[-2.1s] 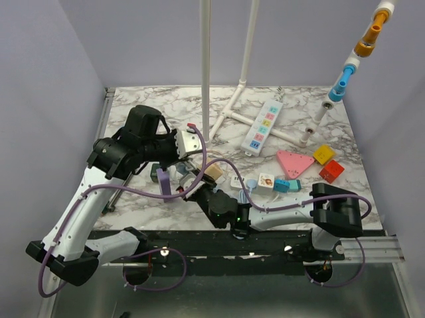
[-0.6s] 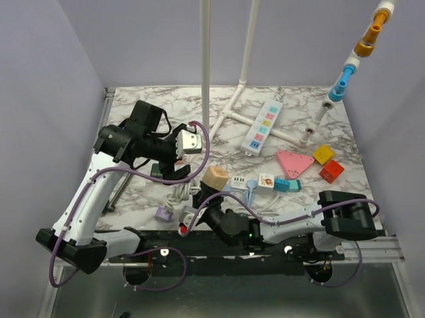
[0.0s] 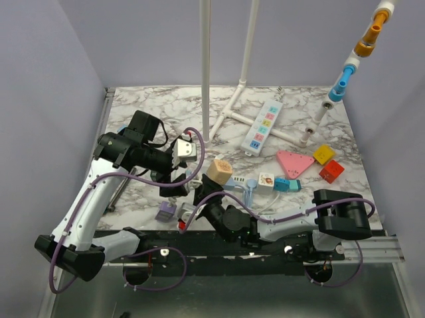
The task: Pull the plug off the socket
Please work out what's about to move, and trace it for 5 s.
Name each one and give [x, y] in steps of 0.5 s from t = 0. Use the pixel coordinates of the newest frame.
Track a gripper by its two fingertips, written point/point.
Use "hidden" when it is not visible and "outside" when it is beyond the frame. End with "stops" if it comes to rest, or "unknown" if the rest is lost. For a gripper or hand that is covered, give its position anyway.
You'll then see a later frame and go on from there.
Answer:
purple power strip: [166, 211] [169, 209] [172, 207] [176, 194] [180, 180] [179, 175] [173, 179] [175, 174] [182, 164] [189, 154] [193, 153]
white plug with bundled cord: [186, 188] [185, 185] [183, 182] hidden hidden hidden [174, 166] [178, 165] [186, 163] [193, 161] [197, 163]
light blue power strip: [214, 179] [216, 178] [218, 178] [215, 174] [212, 169] [209, 168] [207, 170] [209, 170] [214, 168] [218, 167] [222, 170]
tan cube adapter: [220, 172] [221, 170] [223, 168] [222, 164] [221, 160] [219, 158] [216, 160] [218, 164] [222, 171] [227, 177] [227, 184]
coiled light blue cable: [247, 197] [248, 197] [248, 197] [246, 200] [244, 203] [243, 206] [241, 209] [241, 211] stops
robot's left gripper: [187, 168]/[188, 194] [195, 174]/[195, 178] [197, 168]/[198, 173] [199, 162]/[201, 168] [199, 152]/[201, 158] [196, 144]/[199, 150] [195, 145]/[197, 152] [192, 158]/[192, 166] [196, 173]/[193, 179] [202, 177]/[200, 180] [208, 179]/[207, 181]
robot's right gripper: [195, 181]/[200, 174] [197, 179]/[202, 172] [198, 178]/[203, 172] [199, 179]/[203, 174] [191, 196]/[193, 193] [204, 187]/[208, 184] [232, 158]/[257, 142] [243, 118]/[257, 111] [236, 130]/[228, 123] [239, 151]/[229, 139] [220, 162]/[220, 140]

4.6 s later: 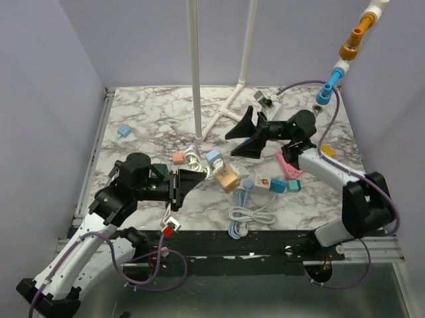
purple power strip: [191, 151] [194, 154] [195, 155] hidden hidden hidden hidden hidden hidden [191, 164] [163, 156]
white plug with bundled cord: [195, 161] [198, 164] [200, 166] [199, 166] [196, 162] [194, 157] [193, 154] [192, 151] [187, 153] [170, 140] hidden
light blue power strip: [220, 167] [222, 171] [223, 172] [222, 170] [220, 165] [219, 161] [220, 158] [221, 157] [225, 158] stops
tan cube adapter: [228, 179] [227, 186] [226, 188] [226, 186] [221, 182] [217, 179] [218, 176] [218, 175] [220, 173] stops
round white plug adapter: [240, 172] [241, 181] [241, 184] [241, 184] [237, 182] [234, 180] [234, 178] [234, 178] [236, 178] stops
robot's left gripper: [205, 177]/[203, 179] [208, 180]/[206, 182] [209, 182]/[207, 184] [209, 177]/[207, 179] [205, 165]/[197, 173] [210, 161]/[203, 184] [209, 155]/[208, 167] [209, 156]/[209, 161] [206, 161]/[207, 165] [193, 145]/[194, 150] [154, 116]/[158, 119]
robot's right gripper: [231, 154]/[225, 138] [221, 165]/[220, 142] [223, 169]/[220, 156] [221, 162]/[220, 157] [218, 157]/[219, 152] [213, 152]/[216, 147] [214, 151]/[217, 145] [215, 148]/[219, 143] [218, 147]/[223, 143] [221, 145]/[226, 141] [223, 147]/[227, 142]

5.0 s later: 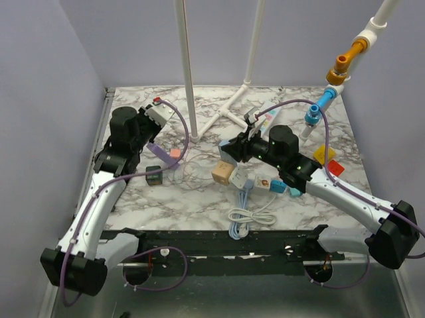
light blue power strip: [228, 158] [227, 159] [225, 162] [224, 166] [224, 167] [224, 166] [221, 164] [215, 158] [207, 150] [204, 145] [201, 142]
tan cube adapter: [222, 173] [222, 174] [221, 178] [221, 183] [221, 185] [223, 184] [222, 181] [218, 170] [215, 158] [212, 151] [210, 147]
white power strip: [252, 185] [252, 185] [252, 185] [252, 185] [252, 185] [252, 185] [251, 185] [247, 181] [242, 177] [239, 174] [237, 172]
white cube adapter with picture: [262, 184] [262, 184] [262, 184] [262, 184] [262, 184] [262, 184] [262, 183] [258, 181] [254, 179] [250, 178] [248, 176]
bright blue adapter: [278, 186] [278, 186] [278, 186] [278, 186] [278, 186] [278, 186] [278, 186] [273, 186] [267, 187] [263, 186] [258, 186]
coiled light blue cable: [238, 212] [238, 212] [238, 212] [238, 212] [238, 212] [238, 212] [237, 212] [231, 208] [222, 203] [216, 197] [212, 190]
coiled white cable: [252, 216] [252, 216] [252, 216] [252, 216] [252, 216] [252, 216] [252, 215] [245, 213] [236, 209] [229, 204] [223, 199]
robot's left gripper: [154, 116]/[158, 119] [159, 122]/[174, 134] [181, 131]/[190, 157] [215, 142]/[218, 165] [224, 152]/[223, 174] [224, 159]/[224, 167] [219, 158]/[220, 165] [205, 148]/[210, 152] [198, 139]/[204, 140] [194, 136]/[200, 137] [191, 128]/[198, 130]
robot's right gripper: [223, 147]/[228, 142] [223, 147]/[227, 143] [220, 153]/[224, 148] [219, 158]/[222, 152] [218, 158]/[221, 152] [218, 156]/[221, 150] [218, 154]/[229, 134] [233, 156]/[250, 139] [229, 173]/[243, 162] [219, 163]/[227, 163] [214, 139]/[220, 149]

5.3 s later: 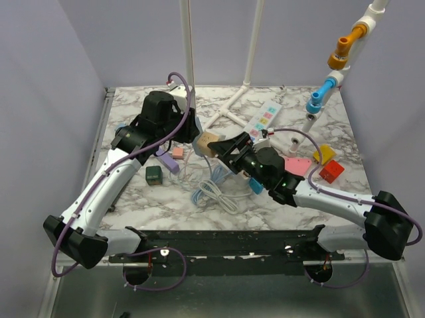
light blue power strip: [200, 139] [199, 140] [199, 140] [206, 142] [207, 148] [203, 156] [199, 164] [184, 175] [168, 186] stops
tan cube adapter: [209, 144] [208, 144] [208, 144] [216, 147] [225, 154] [234, 161] [242, 169] [233, 172] [221, 177] [215, 187] [215, 181]
round white plug adapter: [220, 139] hidden hidden hidden hidden hidden [244, 154] [227, 159] [207, 167] [201, 178] [201, 176]
white power strip: [235, 171] hidden hidden [235, 171] [233, 170] [229, 168] [226, 166] stops
robot's left gripper: [190, 128]/[197, 130] [190, 130]/[197, 132] [191, 131]/[197, 133] [192, 132]/[198, 134] [197, 135]/[204, 138] [186, 137]/[192, 140] [190, 167]/[208, 178] [190, 152]/[201, 174] [199, 163]/[198, 190] [206, 164]/[200, 191] [207, 175]/[202, 193]
robot's right gripper: [210, 143]/[219, 155] [203, 142]/[212, 155] [203, 141]/[210, 151] [207, 143]/[212, 151] [223, 153]/[230, 161] [231, 163]/[241, 169] [238, 173]/[250, 170] [225, 186]/[235, 172] [214, 187]/[218, 168] [214, 193]/[217, 173] [215, 186]/[220, 167]

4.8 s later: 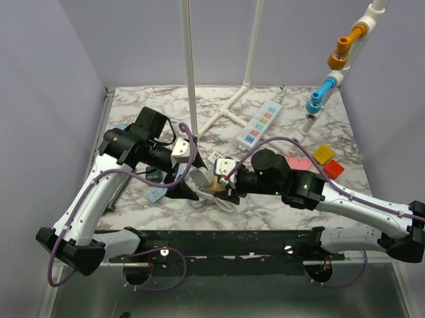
tan cube adapter: [215, 184] [215, 176] [214, 177] [213, 175] [212, 172] hidden [247, 171] [262, 178] [276, 186] [282, 186] [283, 186]
round white plug adapter: [200, 177] [202, 174] [203, 174] hidden [199, 168] hidden hidden hidden [141, 170] stops
robot's left gripper: [208, 172]/[200, 199] [207, 167]/[204, 189] [205, 173]/[205, 177] [203, 170]/[203, 175] [197, 168]/[196, 173] [187, 158]/[186, 163] [154, 131]/[157, 133] [143, 142]/[146, 143] [141, 149]/[151, 153] [132, 136]/[151, 145] [141, 133]/[159, 144]
robot's right gripper: [214, 191]/[217, 172] [213, 184]/[218, 165] [213, 186]/[217, 167] [211, 185]/[217, 166] [206, 184]/[211, 165] [224, 206]/[228, 188] [259, 161]/[274, 159] [271, 180]/[285, 185] [272, 181]/[284, 189] [273, 165]/[293, 176] [249, 166]/[273, 165]

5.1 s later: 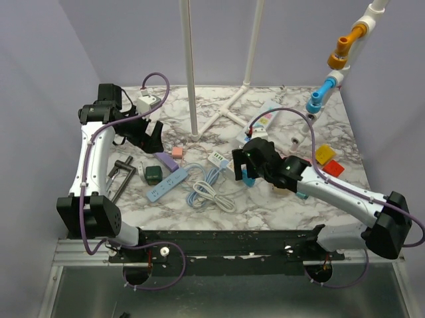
white power strip: [225, 166] [225, 166] [225, 166] [225, 166] [225, 162] [226, 163] [226, 165] [222, 166] [220, 168] [219, 169] [214, 171]
white cube adapter with picture: [234, 168] hidden hidden hidden hidden hidden hidden hidden hidden hidden [253, 162]
bright blue adapter: [248, 178] [248, 178] [248, 179] [246, 179] [250, 178] [254, 180] [254, 182] [251, 182] [249, 181] [248, 180] [266, 179]
coiled light blue cable: [204, 187] [204, 187] [204, 187] [204, 187] [205, 186] [206, 187] [206, 189] [204, 191] [203, 193] [203, 196] [201, 199]
coiled white cable: [214, 197] [214, 197] [214, 197] [214, 197] [214, 201] [220, 209] [222, 214] [222, 216] stops
robot's left gripper: [147, 137]/[163, 149] [149, 139]/[165, 152] [149, 139]/[165, 152] [149, 137]/[165, 150] [172, 143]/[182, 161] [189, 144]/[200, 154] [203, 152]/[214, 155] [207, 157]/[217, 156] [210, 156]/[213, 156] [208, 157]/[211, 157] [199, 157]/[207, 159]
robot's right gripper: [237, 169]/[261, 164] [226, 168]/[247, 157] [225, 173]/[241, 161] [228, 173]/[238, 164] [230, 171]/[242, 160] [233, 173]/[245, 162] [233, 174]/[244, 162] [228, 174]/[239, 162] [226, 175]/[237, 163] [225, 171]/[236, 159] [248, 162]/[263, 154]

